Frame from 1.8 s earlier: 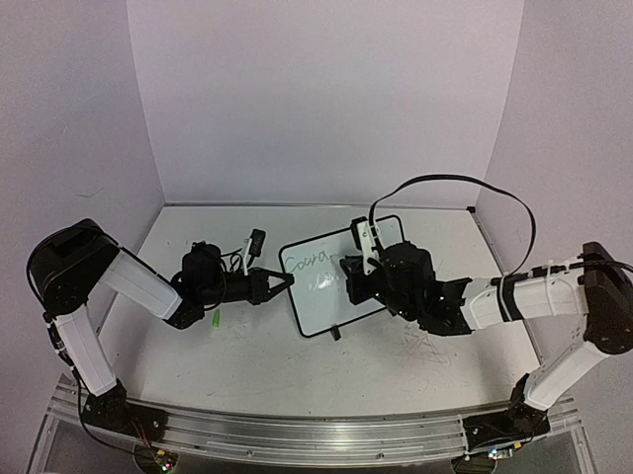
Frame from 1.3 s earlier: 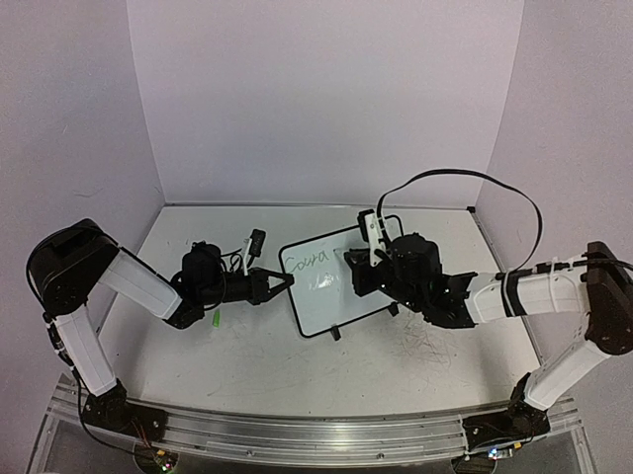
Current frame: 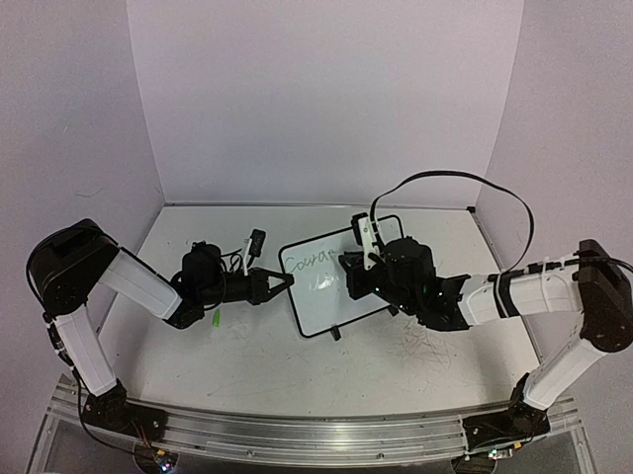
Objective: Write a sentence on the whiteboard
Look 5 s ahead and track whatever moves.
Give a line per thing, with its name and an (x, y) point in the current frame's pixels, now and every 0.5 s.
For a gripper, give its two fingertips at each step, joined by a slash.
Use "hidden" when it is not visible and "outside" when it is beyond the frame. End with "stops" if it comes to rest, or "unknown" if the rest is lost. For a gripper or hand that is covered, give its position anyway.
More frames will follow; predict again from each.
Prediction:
robot's right gripper: (342, 258)/(345, 257) (344, 262)/(347, 261) (345, 255)/(348, 254) (344, 252)/(346, 251) (346, 261)/(349, 260) (346, 271)/(349, 270) (345, 266)/(347, 265) (348, 256)/(351, 255) (348, 257)/(351, 256) (352, 255)/(354, 254) (349, 250)/(352, 250)

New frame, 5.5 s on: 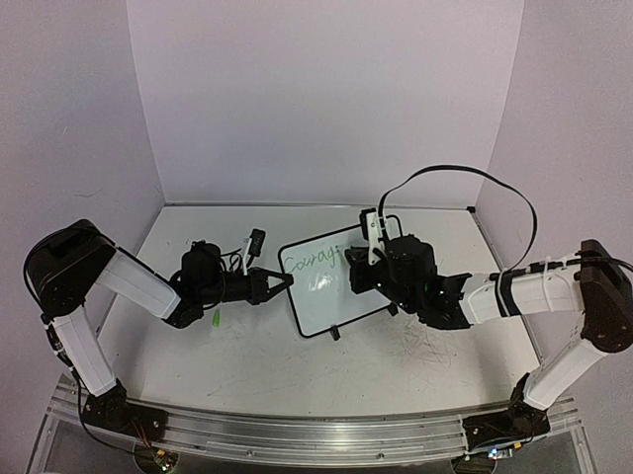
green whiteboard marker: (348, 256) (349, 264) (351, 262) (364, 252) (397, 233) (391, 241) (377, 257) (368, 252) (359, 247) stops
robot's right gripper: (349, 252)/(351, 251) (350, 259)/(353, 258) (352, 259)/(355, 258) (367, 233)/(370, 233) (397, 230)/(400, 229) (387, 239)/(390, 238) (375, 252)/(377, 251) (370, 246)/(372, 245) (359, 242)/(362, 241) stops

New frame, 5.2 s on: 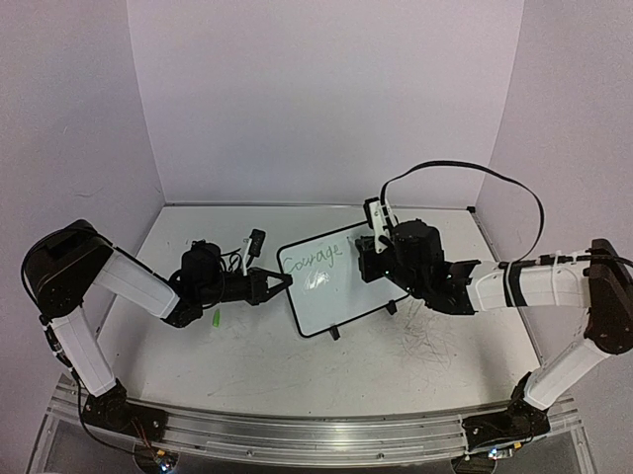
green whiteboard marker: (358, 247) (360, 254) (366, 253) (367, 252) (360, 254) (366, 254) stops
robot's right gripper: (359, 242)/(362, 241) (361, 250)/(364, 249) (366, 254)/(369, 254) (362, 249)/(365, 248) (359, 250)/(361, 249) (362, 247)/(365, 247) (371, 247)/(374, 247) stops

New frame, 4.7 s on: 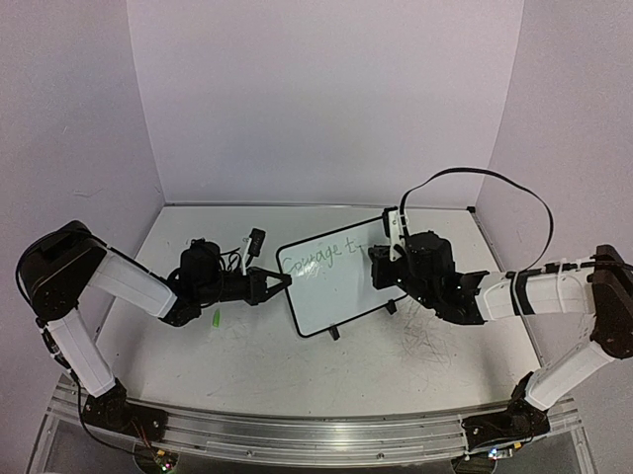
green whiteboard marker: (371, 254) (370, 251) (369, 250) (366, 252) (394, 234) (401, 245) (376, 259) (369, 252) stops
robot's right gripper: (372, 250)/(375, 250) (371, 247)/(373, 246) (369, 246)/(371, 246) (366, 249)/(368, 248) (387, 237)/(390, 236) (400, 241)/(403, 241) (373, 255)/(375, 254) (368, 248)/(370, 247) stops

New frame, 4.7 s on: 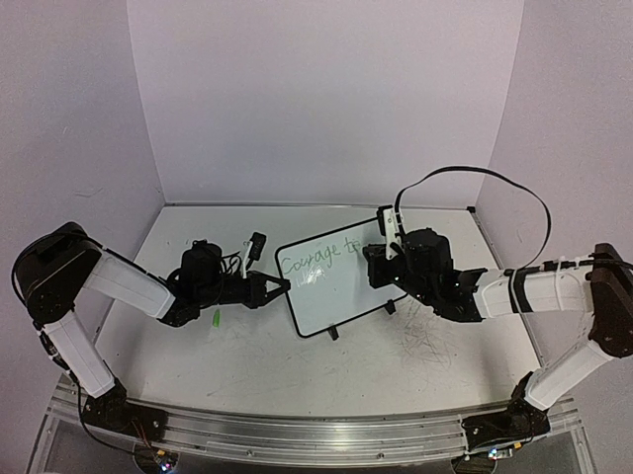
green whiteboard marker: (366, 252) (368, 254) (368, 252) (368, 251) (366, 250) (364, 252) (365, 255) (368, 255) (371, 245) (405, 224) (403, 232)
robot's right gripper: (366, 249)/(369, 249) (368, 250)/(370, 250) (371, 249)/(373, 248) (369, 247)/(371, 246) (366, 247)/(368, 246) (364, 248)/(366, 247) (366, 253)/(368, 252) (370, 252)/(372, 251) (366, 245)/(369, 244) (394, 229)/(397, 229) (411, 232)/(414, 232)

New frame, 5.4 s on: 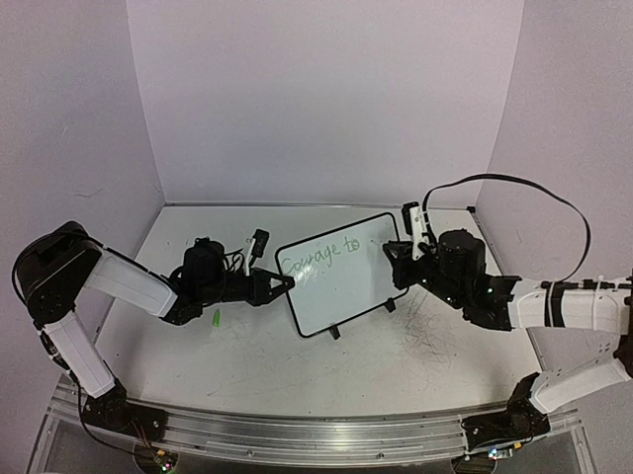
green whiteboard marker: (389, 249) (343, 282) (321, 293) (323, 290) (328, 289) (329, 289) (321, 301) (318, 300) stops
robot's right gripper: (385, 247)/(388, 246) (328, 286)/(330, 284) (318, 291)/(320, 289) (319, 289)/(321, 287) (325, 287)/(328, 285) (326, 286)/(329, 284) (317, 298)/(319, 296) (315, 296)/(317, 294) stops

